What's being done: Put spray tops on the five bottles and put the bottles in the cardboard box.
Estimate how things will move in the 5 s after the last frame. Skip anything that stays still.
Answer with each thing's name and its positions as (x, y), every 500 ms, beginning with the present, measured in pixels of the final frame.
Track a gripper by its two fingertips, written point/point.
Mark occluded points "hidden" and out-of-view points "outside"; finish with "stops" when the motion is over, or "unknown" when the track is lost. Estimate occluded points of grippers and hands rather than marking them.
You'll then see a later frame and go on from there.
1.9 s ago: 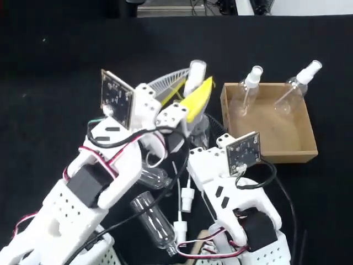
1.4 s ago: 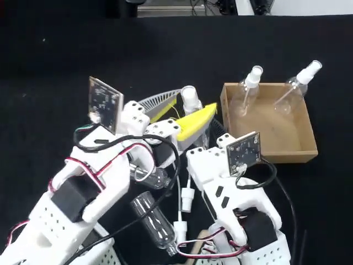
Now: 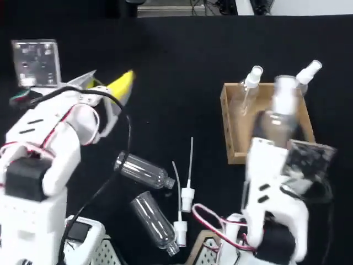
left gripper: (96, 71)/(132, 71) (102, 91)/(137, 93) (107, 111)/(141, 115) (115, 128)/(147, 133) stops

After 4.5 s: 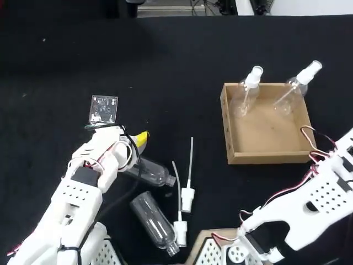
clear bottle with white spray top: hidden hidden hidden hidden hidden hidden hidden hidden (281, 97) (275, 97) (273, 96)
right gripper: outside outside outside outside outside outside outside outside (270, 91)/(295, 98) (264, 92)/(288, 98) (262, 92)/(285, 98)

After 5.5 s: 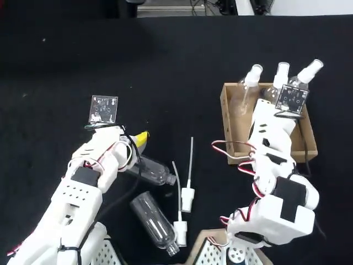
clear bottle with white spray top: (274, 93) (272, 93) (273, 93) (272, 92) (270, 92) (268, 91) (270, 93) (270, 93) (270, 94) (269, 98) (272, 102)
right gripper: (263, 89)/(286, 96) (262, 88)/(285, 94) (261, 88)/(287, 94) (260, 88)/(287, 93) (257, 88)/(285, 93) (256, 88)/(283, 92) (257, 89)/(284, 93) (258, 89)/(285, 94) (258, 90)/(285, 95) (258, 92)/(285, 98) (259, 95)/(288, 100)

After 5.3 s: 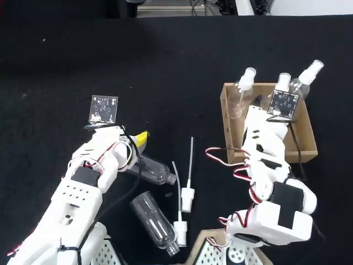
left gripper: (115, 127)/(148, 132) (115, 127)/(148, 132) (115, 127)/(148, 132) (115, 127)/(148, 132) (115, 127)/(148, 132) (115, 127)/(148, 132) (115, 127)/(148, 132) (116, 131)/(147, 137) (117, 142)/(144, 150) (93, 147)/(118, 154) (68, 152)/(91, 158)
right gripper: (260, 96)/(291, 102) (259, 98)/(291, 103) (260, 98)/(293, 104) (264, 105)/(296, 111) (278, 115)/(303, 120) (280, 111)/(301, 116) (279, 110)/(299, 114) (278, 112)/(299, 116) (280, 117)/(303, 121) (241, 139)/(263, 135) (203, 161)/(224, 149)

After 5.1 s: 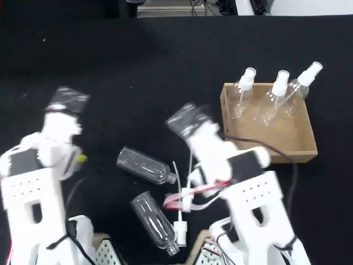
clear bottle without top: (155, 222) (155, 222) (155, 222) hidden (143, 231) (202, 179) (276, 194) (332, 205) (320, 211) (329, 218) (336, 224)
white spray top with tube: (180, 214) (180, 214) (180, 214) (184, 213) (188, 213) stops
left gripper: (63, 153)/(86, 158) (37, 156)/(57, 158) (10, 158)/(27, 157) (10, 158)/(27, 157) (10, 158)/(27, 157) (17, 155)/(35, 155) (66, 156)/(85, 158) (107, 158)/(127, 161) (109, 161)/(129, 165) stops
right gripper: (195, 166)/(216, 151) (172, 196)/(189, 178) (148, 226)/(162, 204) (152, 237)/(164, 215) (141, 241)/(149, 219) (194, 184)/(209, 168) (267, 193)/(286, 190) (322, 200)/(344, 208) (310, 209)/(332, 214) (319, 217)/(341, 219) (328, 229)/(348, 225)

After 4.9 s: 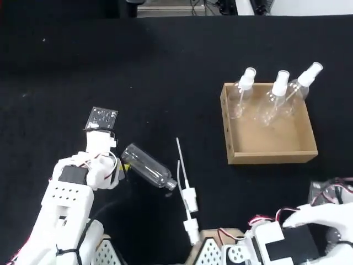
clear bottle without top: (336, 224) hidden hidden hidden (318, 195) (320, 197) (321, 199) (321, 197) (320, 196) (322, 199) (329, 202)
left gripper: (109, 163)/(130, 167) (109, 163)/(130, 167) (109, 163)/(130, 167) (109, 163)/(130, 167) (109, 163)/(130, 167) (109, 163)/(130, 167) (109, 162)/(129, 166) (129, 166)/(146, 175) (165, 188)/(174, 206) (177, 212)/(179, 233) (184, 215)/(186, 236)
right gripper: (327, 224)/(348, 222) (330, 243)/(348, 233) (322, 231)/(338, 217) (313, 213)/(329, 199) (310, 200)/(330, 191) (310, 201)/(332, 194) (311, 203)/(332, 196) (311, 201)/(332, 194) (310, 198)/(332, 193) (311, 202)/(333, 197) (318, 205)/(340, 199)

